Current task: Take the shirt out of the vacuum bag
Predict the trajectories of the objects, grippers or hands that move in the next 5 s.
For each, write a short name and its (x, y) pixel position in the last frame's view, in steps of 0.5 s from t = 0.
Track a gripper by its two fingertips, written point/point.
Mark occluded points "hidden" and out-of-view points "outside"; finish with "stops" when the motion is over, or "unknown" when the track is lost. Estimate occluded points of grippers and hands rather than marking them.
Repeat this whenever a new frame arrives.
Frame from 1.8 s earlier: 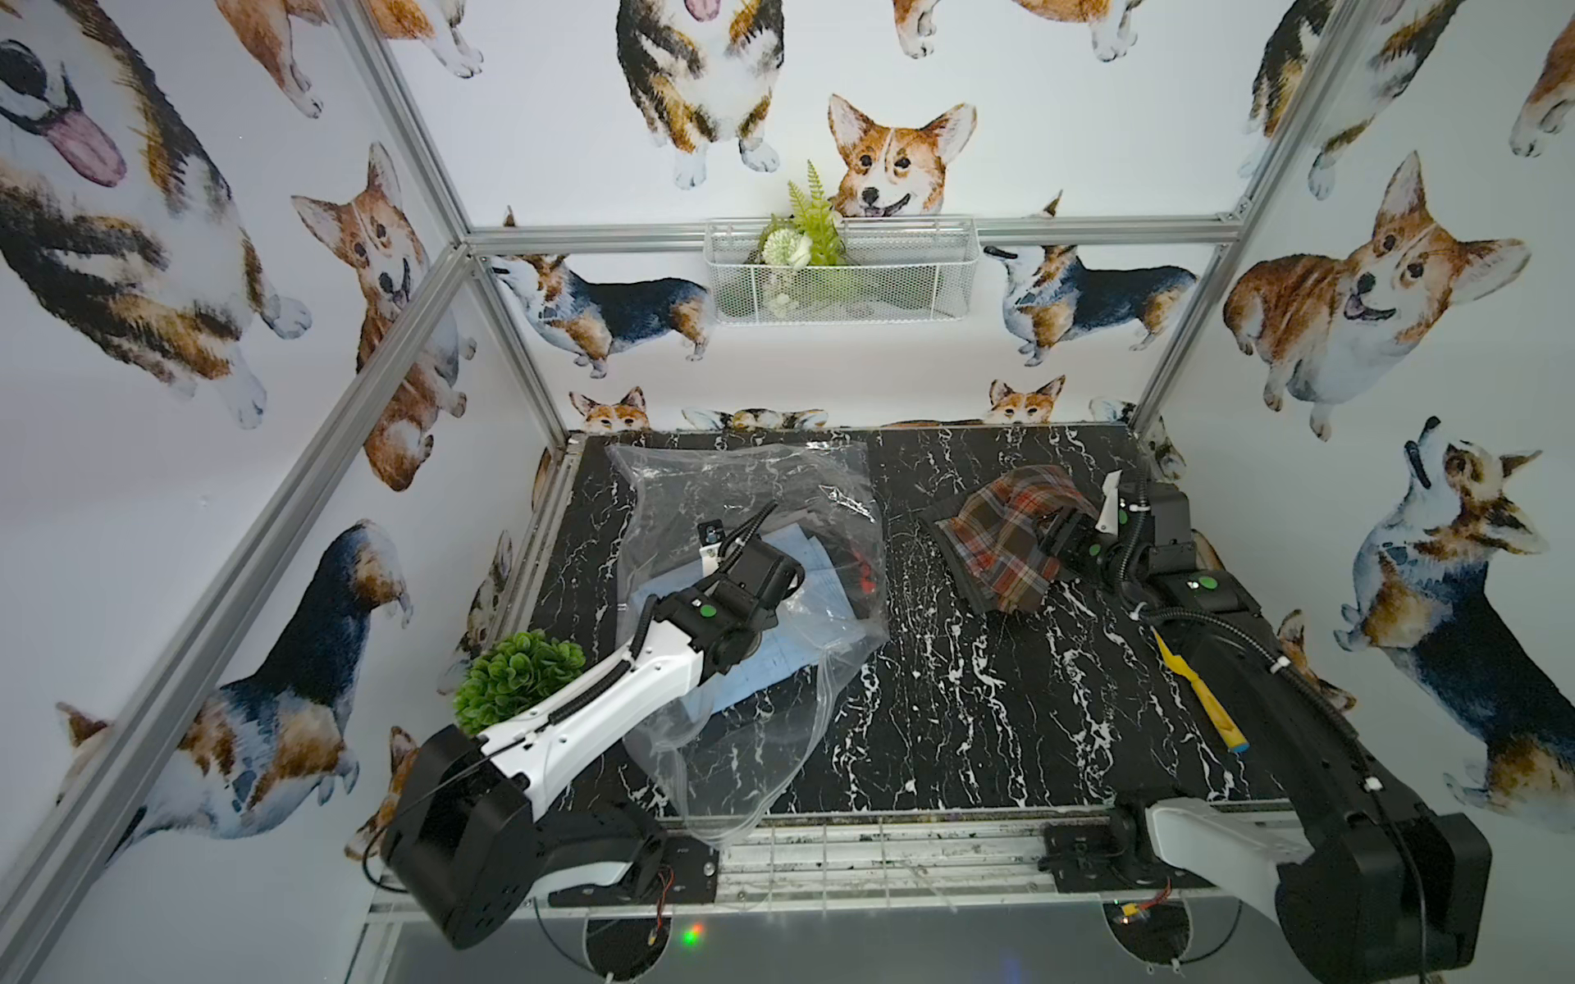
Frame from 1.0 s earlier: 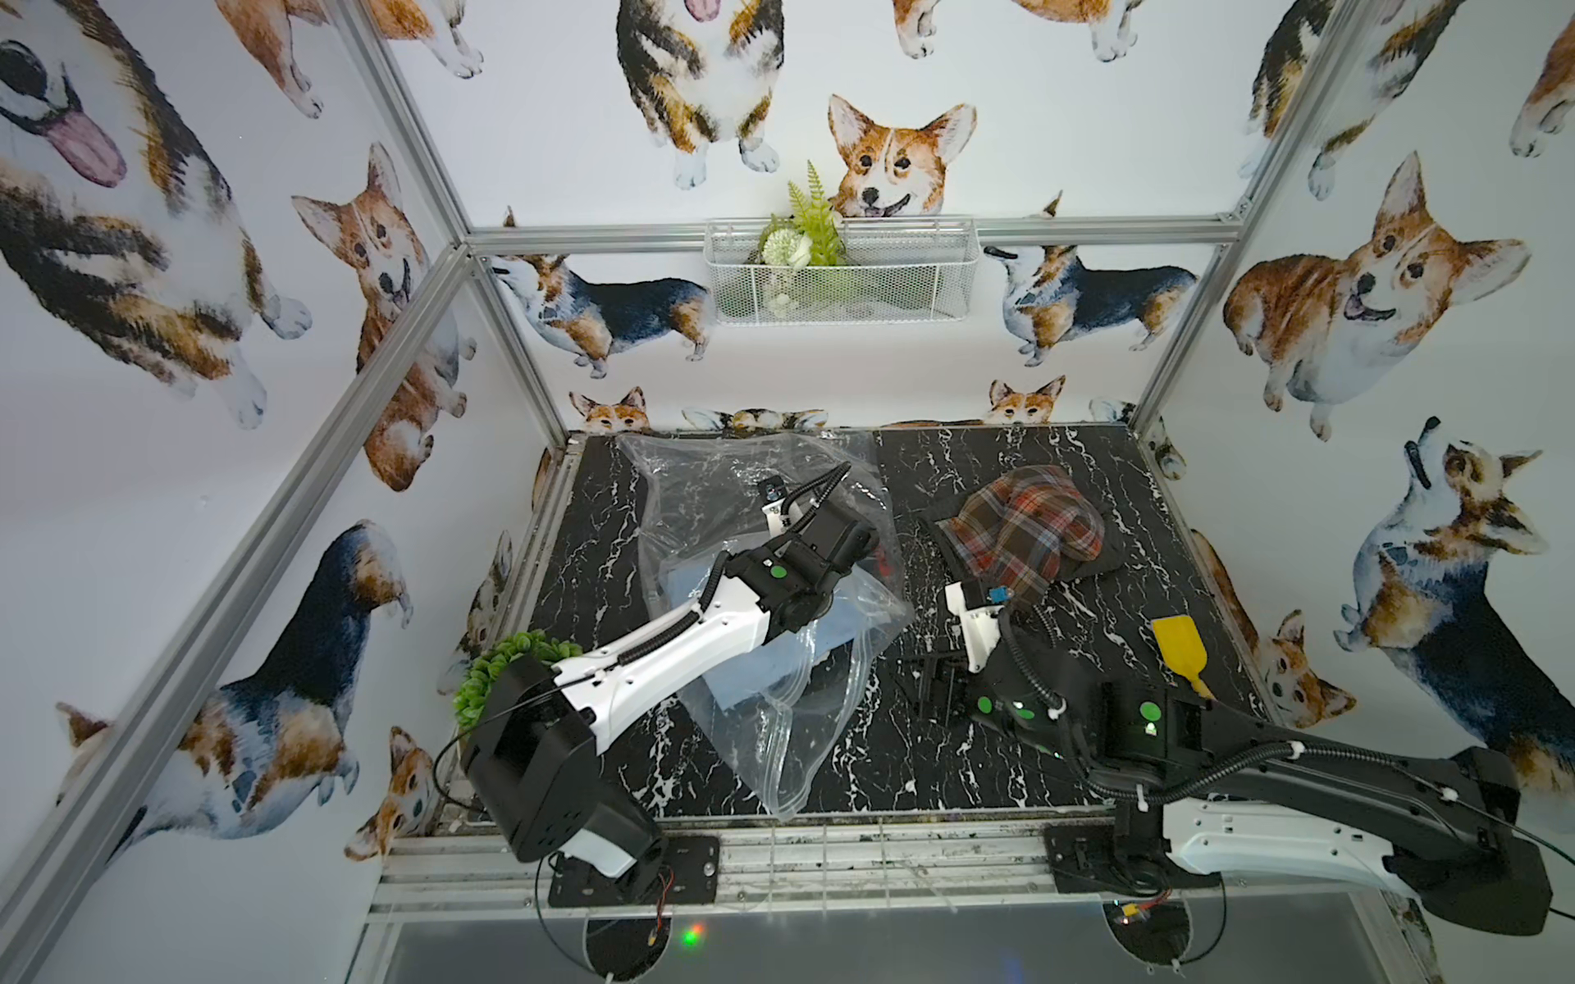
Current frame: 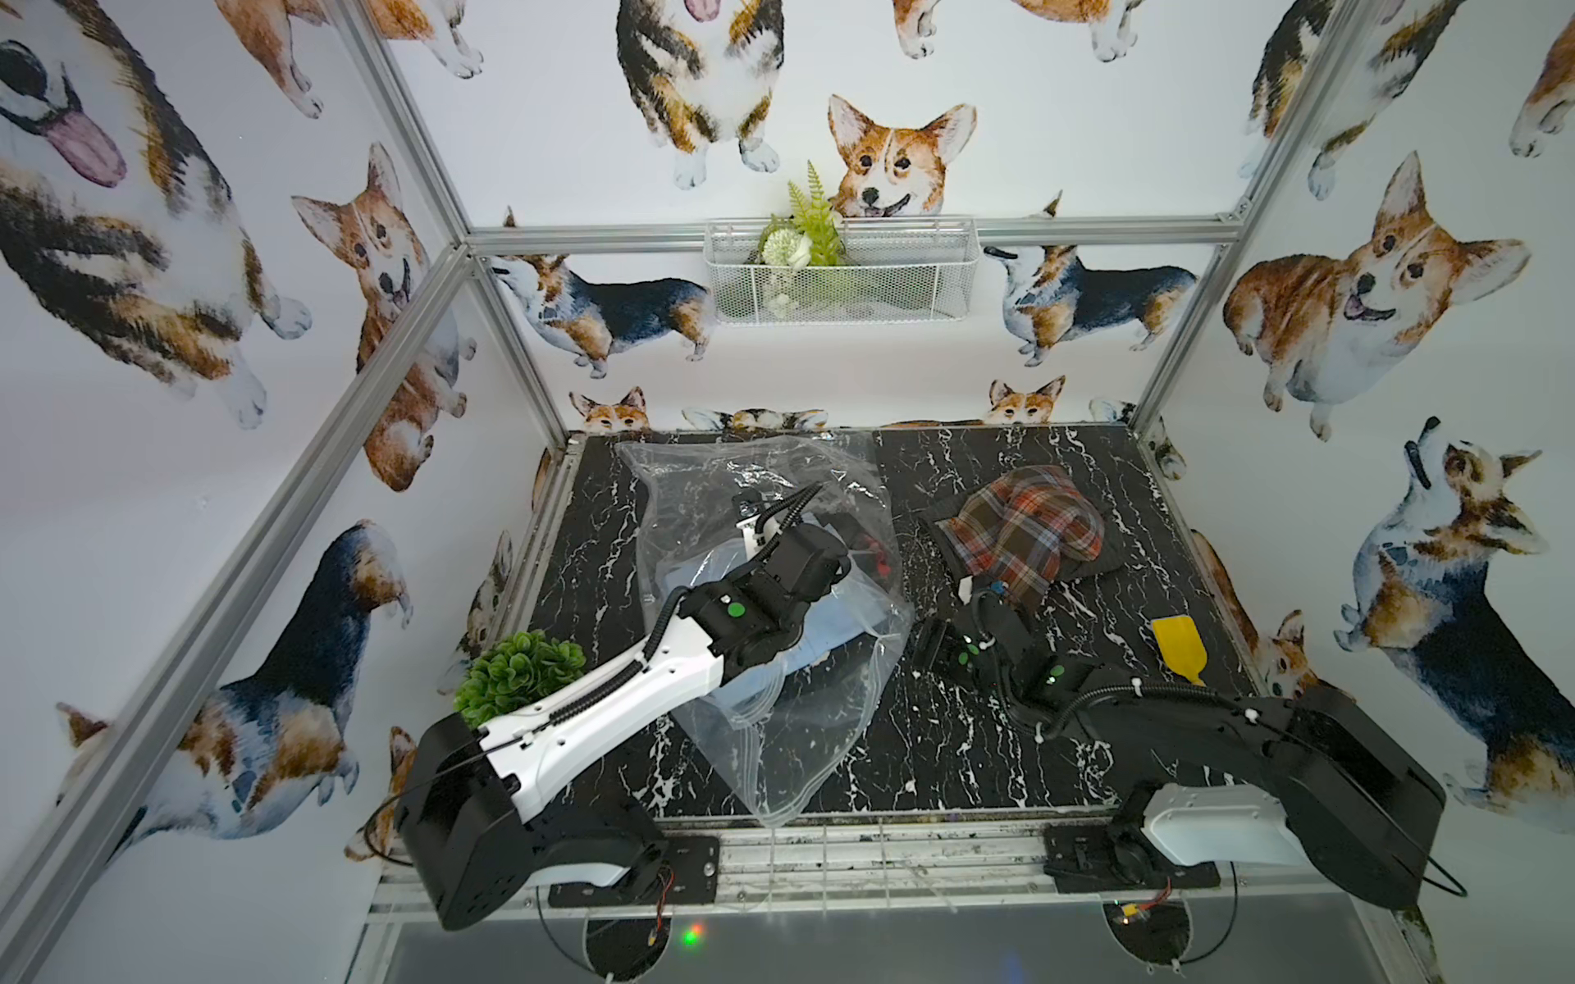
light blue folded shirt: (763, 615) (763, 608) (753, 587) stops
robot's left gripper: (789, 553)/(790, 553) (781, 572)/(783, 572) (784, 578)/(785, 577) (791, 575)/(793, 574) (801, 572)/(802, 572) (797, 577)/(799, 576) (796, 576)/(797, 576) (791, 582)/(793, 581) stops
robot's right gripper: (901, 635)/(936, 651) (879, 593)/(911, 612) (872, 526)/(901, 546) (919, 532)/(954, 549) (931, 601)/(966, 609) (852, 635)/(892, 641) (831, 616)/(867, 628) (809, 604)/(843, 617) (795, 614)/(829, 626) (803, 605)/(835, 619) (792, 575)/(819, 589)

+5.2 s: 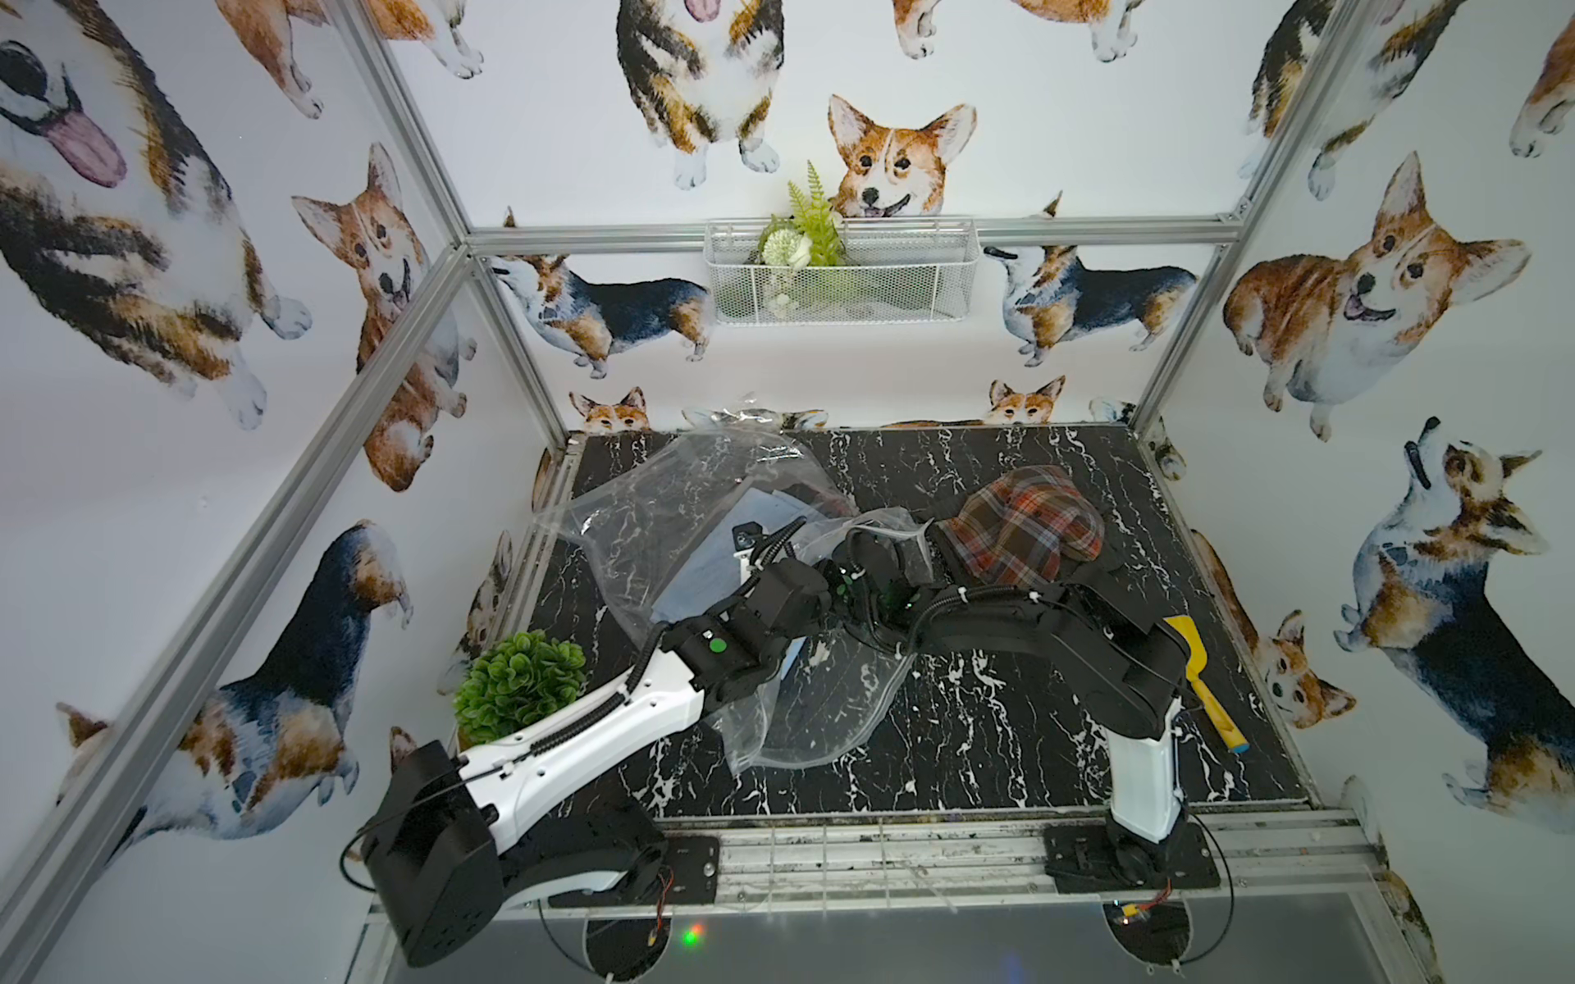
clear plastic vacuum bag: (748, 581) (741, 578) (741, 581) (752, 584) (773, 593) stops
light blue folded shirt: (743, 581) (736, 576) (738, 578) (763, 609) (792, 649) (787, 667) (789, 680) (833, 679) (886, 673) (976, 637) (1053, 580)
black shirt with white buttons: hidden hidden hidden (749, 559) (770, 568) (780, 576) stops
robot's right gripper: (793, 572)/(816, 585) (793, 565)/(798, 568) (796, 558)/(798, 560) (815, 585)/(818, 586) (836, 609)/(838, 611) (821, 631)/(824, 632) (806, 653)/(809, 654) (842, 661)/(844, 661) (895, 638)/(896, 638) (1056, 570)/(1056, 570) (1121, 520)/(1124, 519)

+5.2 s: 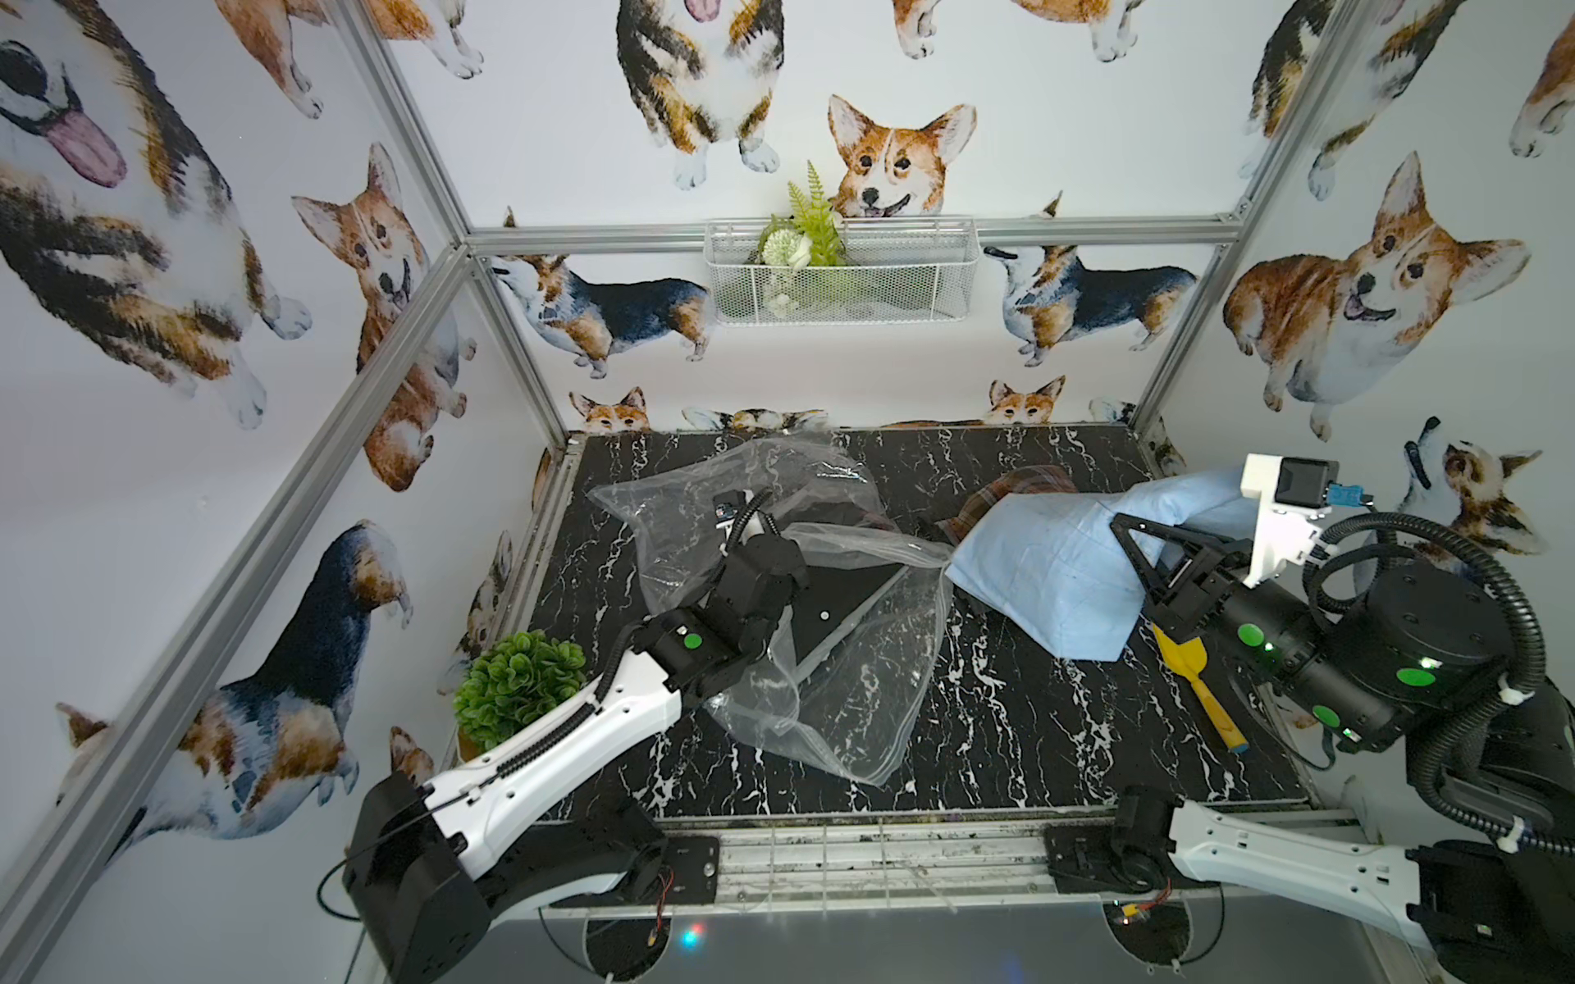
light blue folded shirt: (1066, 563) (1068, 546) (1041, 466) (1016, 460) (1002, 472) (999, 512) (1006, 525) (1015, 530) stops
robot's right gripper: (1111, 518)/(1115, 517) (1122, 487)/(1126, 488) (1099, 411)/(1101, 414) (1060, 395)/(1062, 398) (1053, 388)/(1055, 391) (1037, 511)/(1039, 513) (1054, 565)/(1058, 571) (1074, 514)/(1091, 540) (1032, 548)/(1053, 571) (911, 649)/(940, 652) (861, 633)/(896, 639)

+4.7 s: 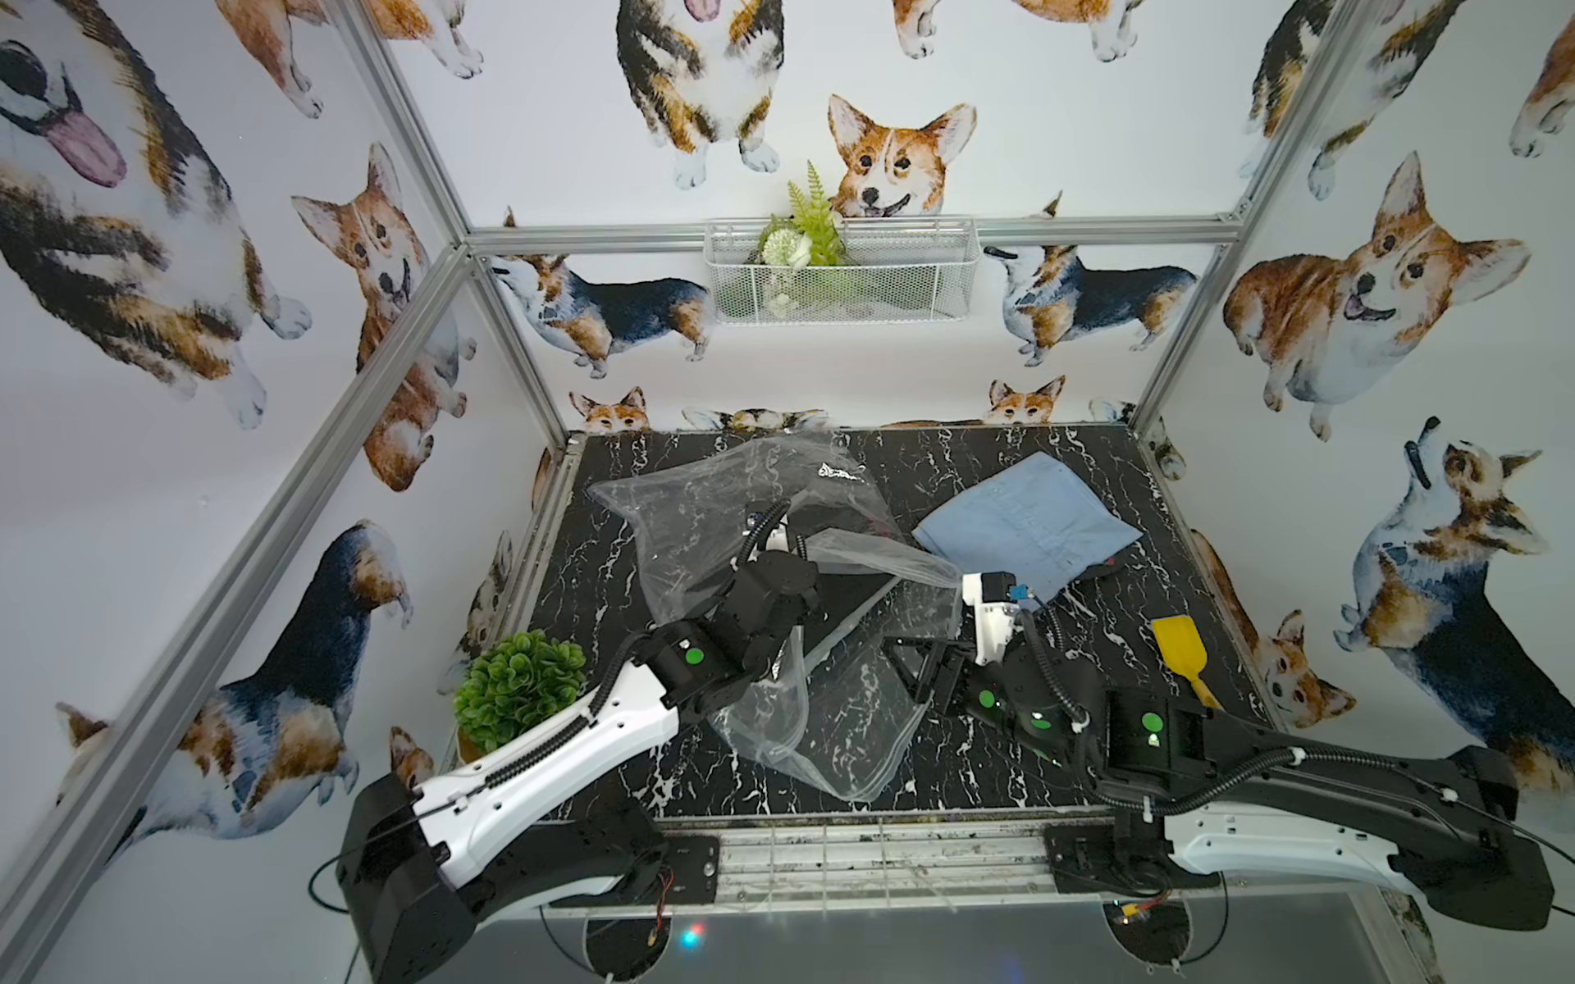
clear plastic vacuum bag: (790, 603) (785, 599) (773, 592) stops
robot's left gripper: (799, 559)/(801, 559) (793, 557)/(794, 557) (788, 565)/(789, 565) (780, 577)/(782, 577) (782, 575)/(784, 575) (782, 572)/(784, 572) (780, 575)/(781, 575) (776, 581)/(778, 581) stops
robot's right gripper: (884, 642)/(916, 645) (854, 627)/(889, 637) (866, 583)/(897, 601) (876, 548)/(907, 566) (846, 593)/(880, 606) (829, 601)/(862, 615) (810, 584)/(841, 598) (812, 578)/(841, 592) (808, 576)/(829, 586) (812, 572)/(813, 572) (825, 560)/(827, 561)

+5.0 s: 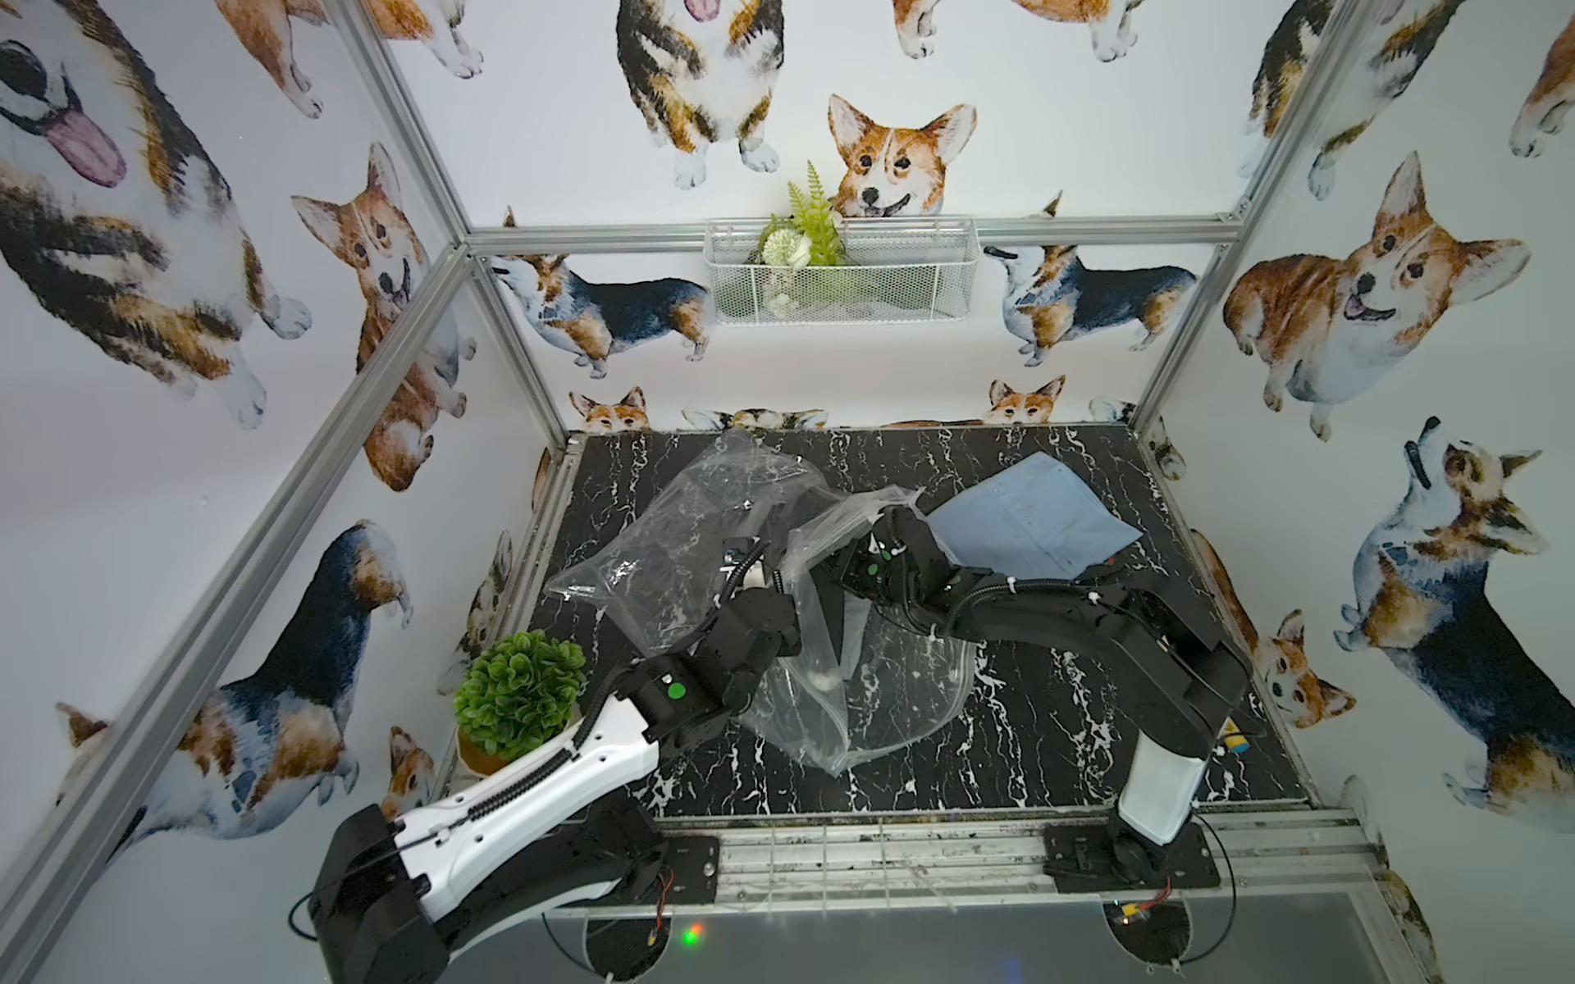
black shirt with white buttons: (795, 595) (813, 607) (832, 622) (843, 637) (841, 655) (842, 671) (852, 680) (865, 681) (929, 648) (1017, 559) (1022, 489)
robot's left gripper: (774, 590)/(776, 590) (775, 589)/(776, 589) (778, 587)/(780, 587) (776, 589)/(777, 589) (778, 575)/(780, 575) (777, 579)/(779, 579) (781, 572)/(782, 572) (783, 577)/(785, 577) (779, 589)/(780, 588) (759, 596)/(761, 596) (745, 606)/(747, 606)
robot's right gripper: (825, 560)/(827, 561) (827, 568)/(829, 569) (838, 576)/(840, 577) (837, 592)/(838, 593) (827, 618)/(830, 619) (808, 666)/(810, 667) (819, 664)/(821, 664) (831, 662)/(833, 662) (940, 598)/(941, 598) (1050, 491)/(1052, 493) (1052, 375)/(1052, 378)

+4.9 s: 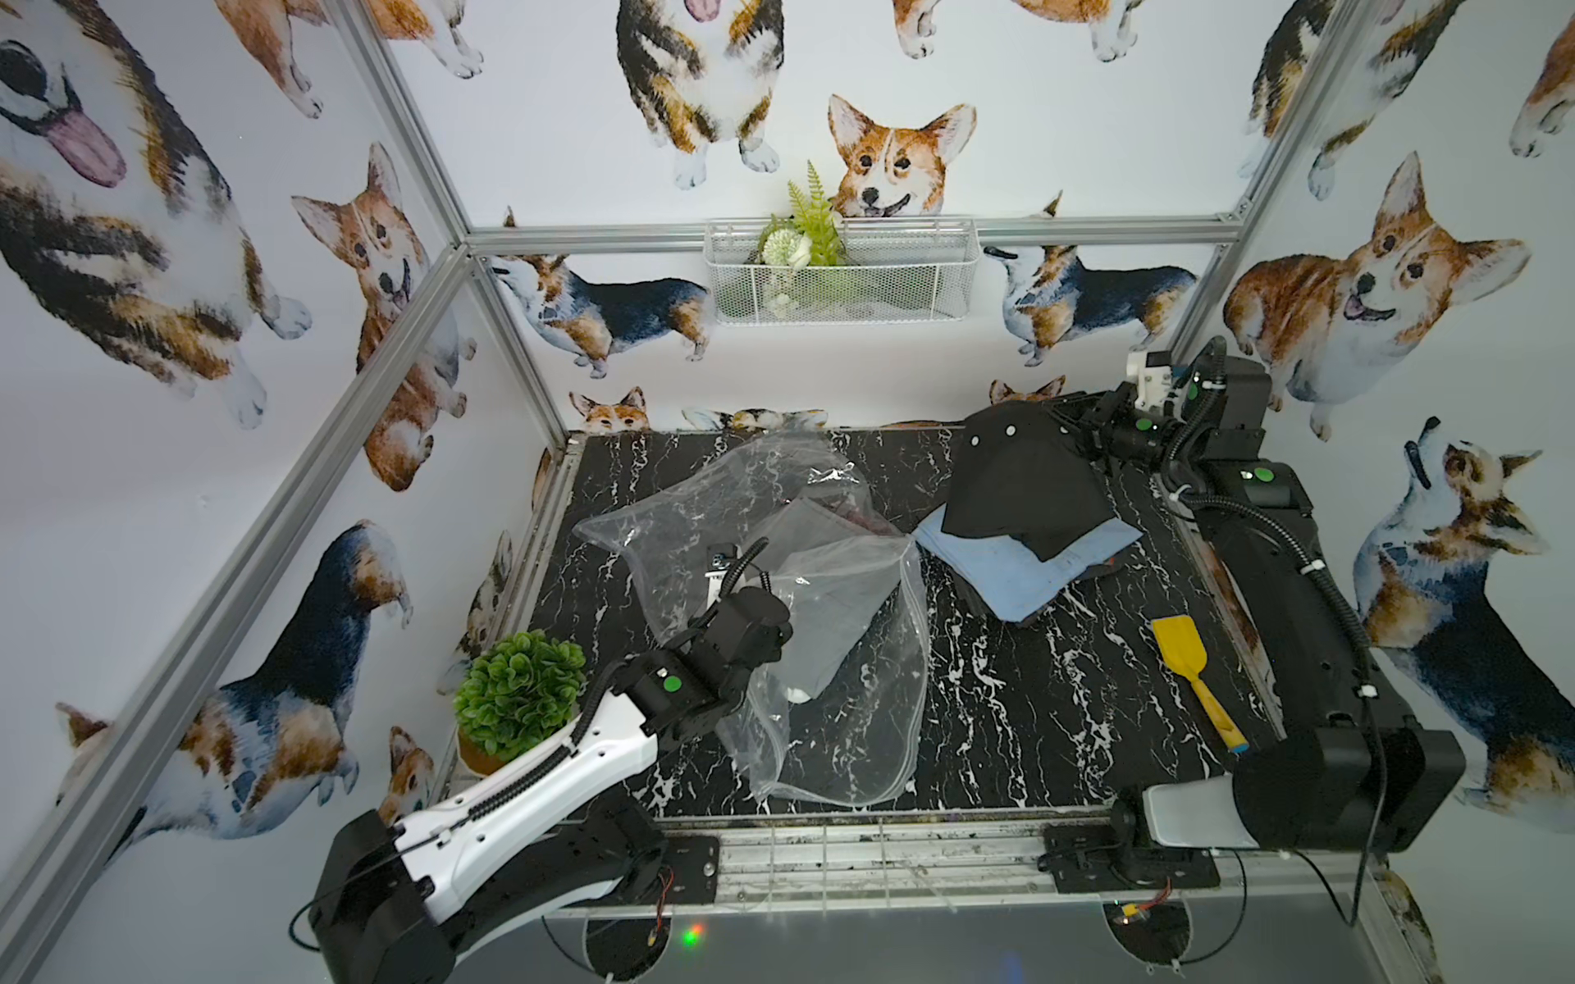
black shirt with white buttons: (1024, 480) (1018, 515) (1014, 526) (1015, 526) (1016, 526) (1016, 526) (1016, 526) (1016, 524) (1016, 522) (1028, 505) (1024, 523)
robot's right gripper: (1048, 405)/(1049, 407) (1041, 460)/(1042, 462) (1044, 488)/(1048, 494) (1058, 487)/(1070, 513) (1079, 478)/(1081, 509) (1073, 468)/(1066, 500) (1076, 462)/(1070, 497) (1067, 477)/(1059, 512) (1064, 476)/(1061, 487) (1075, 438)/(1075, 439) (1050, 490)/(1050, 490)

